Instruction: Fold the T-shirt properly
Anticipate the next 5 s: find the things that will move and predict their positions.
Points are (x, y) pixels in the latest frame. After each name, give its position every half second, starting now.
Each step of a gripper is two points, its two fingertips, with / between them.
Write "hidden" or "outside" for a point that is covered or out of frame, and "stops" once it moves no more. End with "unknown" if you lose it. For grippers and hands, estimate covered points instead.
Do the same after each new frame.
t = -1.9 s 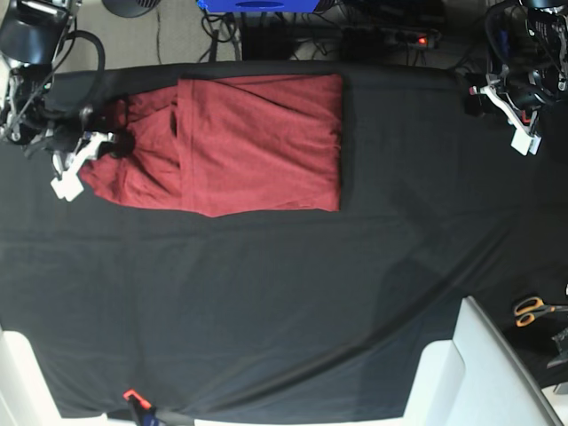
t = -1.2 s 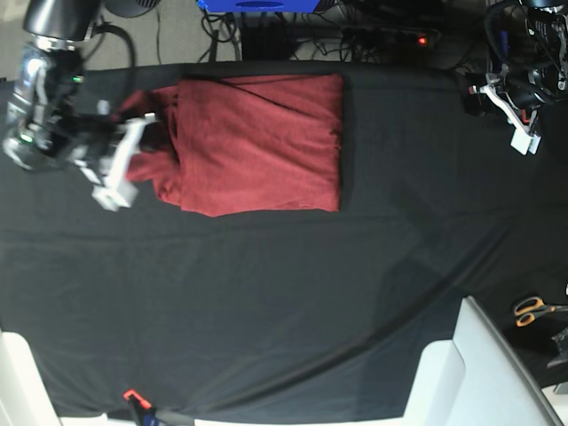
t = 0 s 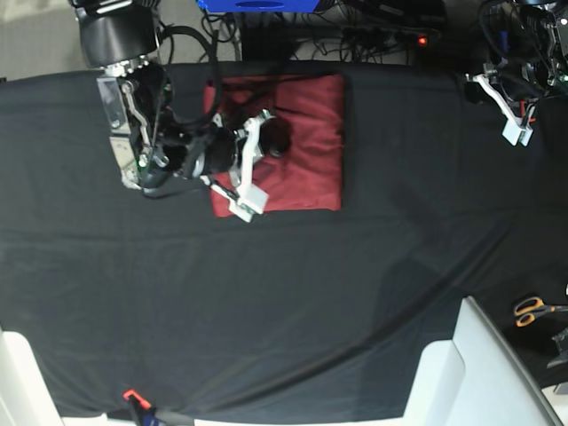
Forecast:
robot's left gripper: (469, 99)/(469, 99) (469, 99)/(469, 99) (471, 106)/(470, 106) (471, 106)/(471, 106) (471, 105)/(471, 105) (471, 106)/(471, 106) (471, 112)/(471, 112) (470, 113)/(470, 113) (470, 114)/(470, 114) (450, 141)/(450, 141) (387, 173)/(360, 160)
robot's right gripper: (288, 151)/(285, 153) (325, 136)/(295, 159) (354, 137)/(328, 160) (288, 159)/(279, 167) (297, 155)/(296, 155) (314, 107)/(314, 107) (318, 141)/(318, 142) (299, 136)/(299, 136) (317, 110)/(317, 110) (275, 158)/(275, 159) (228, 140)/(228, 141)

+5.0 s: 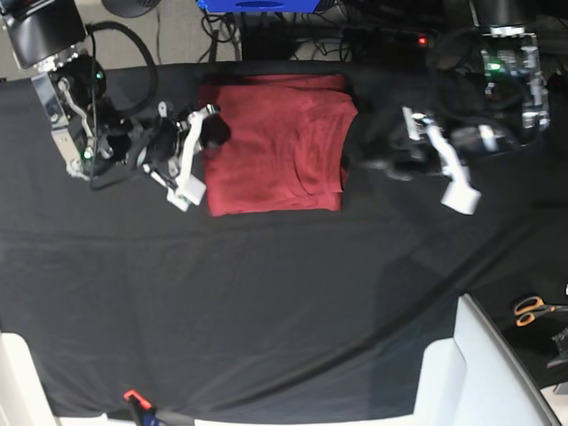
red T-shirt: (274, 144) (273, 144) (272, 144) (272, 144) (264, 144) (256, 144) (263, 147) (273, 147) (280, 159) (264, 152) (251, 149)
robot's left gripper: (387, 173)/(360, 160) (363, 146)/(334, 137) (359, 141)/(332, 138) (333, 144)/(301, 139) (315, 152)/(296, 153) (282, 146)/(280, 146) (292, 155)/(289, 152) (303, 160)/(303, 155) (294, 192)/(296, 188) (273, 177)/(275, 172) (254, 182)/(255, 177)
robot's right gripper: (228, 140)/(228, 141) (229, 132)/(228, 132) (229, 131)/(229, 131) (232, 132)/(231, 132) (232, 131)/(232, 131) (206, 191)/(206, 191) (161, 184)/(160, 184) (160, 187)/(160, 187) (154, 190)/(153, 190) (134, 200)/(133, 200) (130, 201)/(129, 201)

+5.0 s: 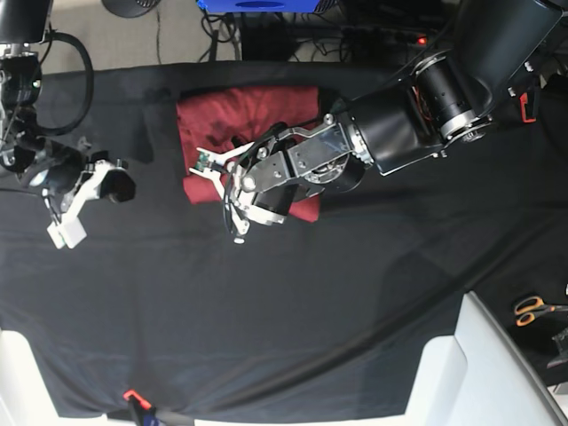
red T-shirt: (251, 149) (248, 155) (248, 159) (251, 162) stops
robot's left gripper: (254, 182)/(255, 177) (245, 191)/(247, 186) (246, 192)/(248, 186) (238, 233)/(256, 186) (243, 259)/(262, 207) (241, 282)/(264, 228) (252, 263)/(273, 210) (254, 263)/(257, 206) (290, 257)/(282, 204) (282, 255)/(268, 204) (293, 291)/(277, 247)
robot's right gripper: (130, 201)/(129, 201) (121, 205)/(121, 205) (120, 195)/(120, 195) (121, 196)/(120, 196) (121, 198)/(120, 198) (121, 209)/(121, 209) (121, 213)/(120, 213) (121, 211)/(120, 211) (121, 208)/(121, 208) (122, 199)/(122, 199) (123, 199)/(123, 199)

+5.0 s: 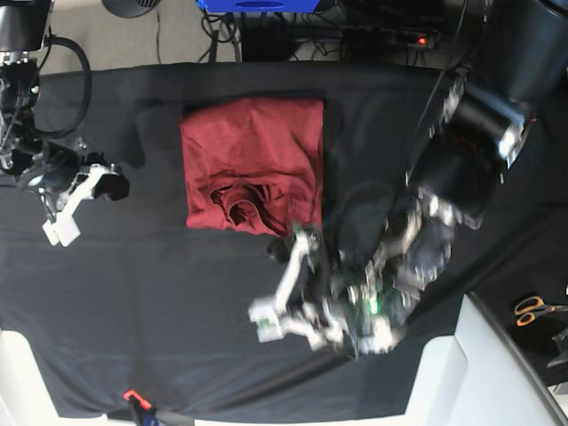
robot's left gripper: (293, 291)/(277, 247) (316, 248)/(310, 230) (306, 248)/(298, 229) (292, 241)/(287, 229) (295, 237)/(294, 236) (313, 236)/(312, 234) (317, 246)/(312, 234) (332, 297)/(314, 265) (365, 189)/(365, 188) (471, 113)/(471, 113) (458, 95)/(458, 95)
robot's right gripper: (123, 199)/(123, 199) (135, 195)/(135, 195) (141, 192)/(141, 192) (141, 192)/(140, 192) (141, 193)/(140, 193) (141, 193)/(140, 193) (141, 193)/(140, 193) (142, 192)/(141, 192) (162, 178)/(162, 178) (210, 203)/(202, 213) (244, 178)/(227, 207)

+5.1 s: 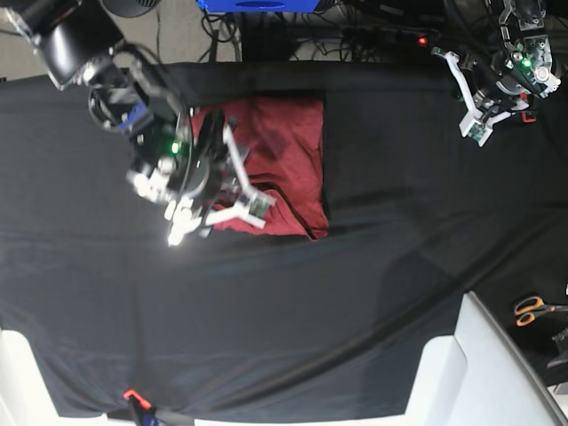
robot's right gripper: (241, 184)/(224, 214) (247, 205)/(233, 229) (232, 219)/(231, 222) (212, 242)/(212, 243) (227, 231)/(215, 245) (237, 224)/(213, 247) (236, 201)/(229, 210) (270, 176)/(270, 177) (266, 199)/(265, 200) (256, 224)/(256, 225) (256, 239)/(256, 240)

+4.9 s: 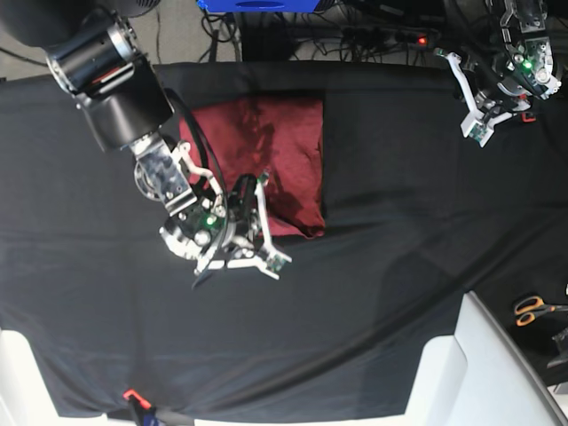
robot's left gripper: (459, 94)/(459, 94) (459, 93)/(459, 92) (460, 96)/(460, 96) (460, 95)/(460, 95) (460, 95)/(460, 95) (460, 96)/(460, 96) (460, 96)/(460, 96) (456, 103)/(455, 103) (448, 100)/(447, 100) (428, 24)/(427, 24) outside
robot's right gripper: (259, 231)/(259, 232) (238, 246)/(238, 247) (251, 188)/(251, 188) (249, 214)/(249, 215) (240, 232)/(240, 233) (231, 253)/(231, 253) (215, 242)/(214, 242) (179, 242)/(179, 243) (70, 195)/(70, 195) (58, 58)/(58, 58) outside

